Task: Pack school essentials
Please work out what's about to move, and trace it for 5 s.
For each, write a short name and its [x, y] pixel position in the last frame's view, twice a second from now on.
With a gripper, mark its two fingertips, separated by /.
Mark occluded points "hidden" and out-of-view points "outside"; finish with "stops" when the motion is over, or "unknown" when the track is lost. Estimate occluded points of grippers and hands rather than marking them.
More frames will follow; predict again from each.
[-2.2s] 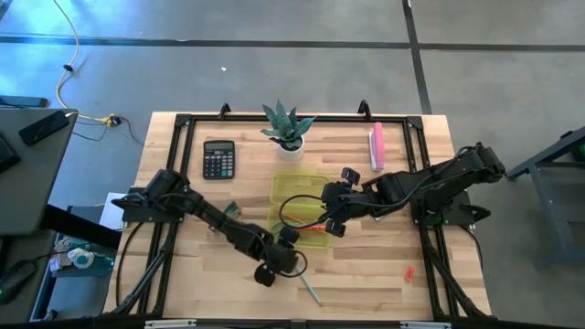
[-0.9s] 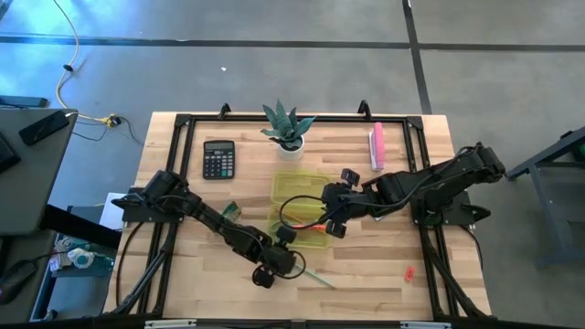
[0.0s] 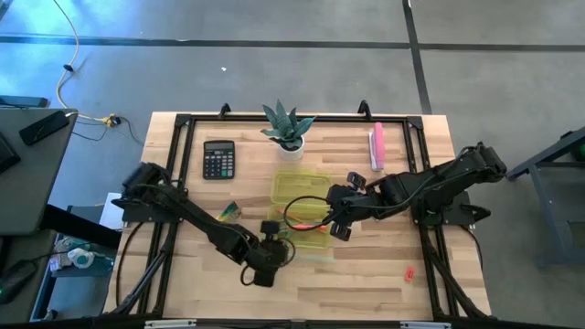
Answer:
mint green pen: [309, 257] [303, 220] [303, 215] [302, 218] stops
robot's left gripper: [284, 253]/[283, 254] [275, 224]/[275, 225] [274, 222]/[275, 223] [274, 218]/[276, 225] [275, 217]/[276, 225] [266, 209]/[267, 217] [254, 216]/[256, 224] stops
robot's right gripper: [328, 211]/[332, 202] [330, 210]/[333, 202] [330, 211]/[333, 202] [332, 215]/[335, 206] [341, 223]/[345, 214] [363, 233]/[368, 225] [378, 245]/[384, 238] [388, 259]/[395, 253] [395, 265]/[404, 261] [403, 273]/[412, 269] [408, 280]/[415, 273]

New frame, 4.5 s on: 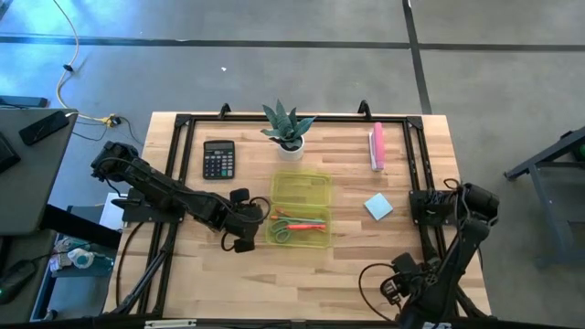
robot's left gripper: [256, 217]/[257, 225] [256, 217]/[257, 225] [256, 217]/[257, 225] [258, 219]/[259, 227] [261, 213]/[263, 221] [263, 207]/[264, 214] [273, 203]/[275, 210] stops
robot's right gripper: [404, 274]/[413, 270] [408, 279]/[415, 272] [407, 273]/[408, 263] [413, 267]/[411, 258] [420, 257]/[418, 250] [415, 250]/[414, 242] [405, 267]/[402, 258] [413, 276]/[406, 266] [413, 278]/[405, 269] [410, 276]/[408, 272] [401, 279]/[399, 275]

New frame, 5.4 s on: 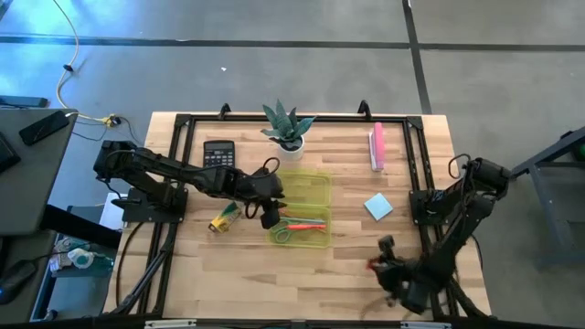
small red sharpener: [371, 264] [325, 231] hidden hidden hidden [313, 232] stops
robot's right gripper: [370, 265]/[369, 262] [328, 233]/[329, 229] [316, 224]/[317, 221] [317, 230]/[318, 227] [317, 231]/[317, 227] [316, 234]/[317, 228] [316, 232]/[317, 220] [332, 212]/[335, 201] [353, 198]/[359, 188] [365, 203]/[376, 190] [370, 212]/[385, 197]

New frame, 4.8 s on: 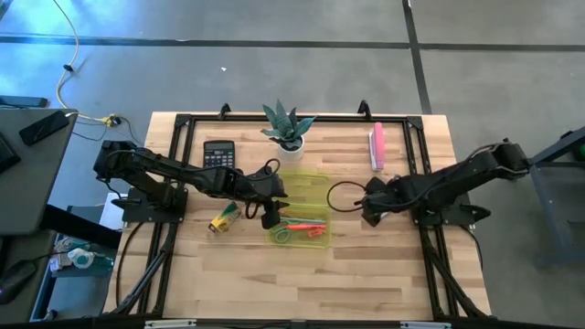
blue sticky note pad: [378, 207] hidden hidden hidden hidden [336, 216] [319, 222] [311, 226] stops
robot's right gripper: [368, 209]/[382, 194] [370, 213]/[386, 199] [370, 214]/[386, 201] [370, 213]/[383, 202] [359, 217]/[371, 205] [331, 224]/[339, 206] [315, 233]/[318, 213] [311, 237]/[313, 216] [312, 236]/[314, 212] [319, 225]/[323, 200] [334, 216]/[340, 193]

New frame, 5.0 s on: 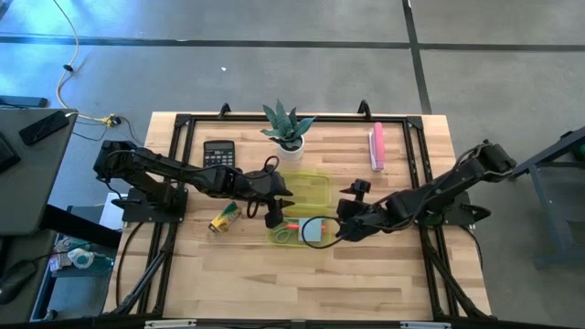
robot's left gripper: [293, 195]/[294, 203] [293, 196]/[294, 203] [289, 193]/[292, 203] [278, 191]/[280, 202] [243, 198]/[248, 206] [231, 200]/[238, 208] [230, 202]/[238, 210] [224, 207]/[232, 215] [222, 217]/[227, 222] [225, 219]/[228, 223] [261, 214]/[262, 219]

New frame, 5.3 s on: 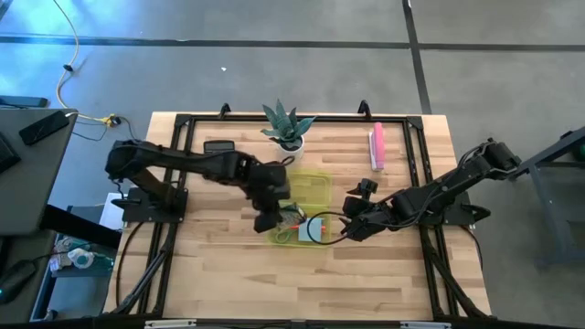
robot's left gripper: [281, 217]/[281, 221] [285, 226]/[285, 229] [285, 222]/[285, 225] [285, 221]/[285, 227] [286, 214]/[287, 221] [288, 213]/[289, 221] [288, 208]/[287, 217] [289, 201]/[289, 209] [285, 203]/[284, 212] [278, 196]/[277, 205] [260, 202]/[261, 211]

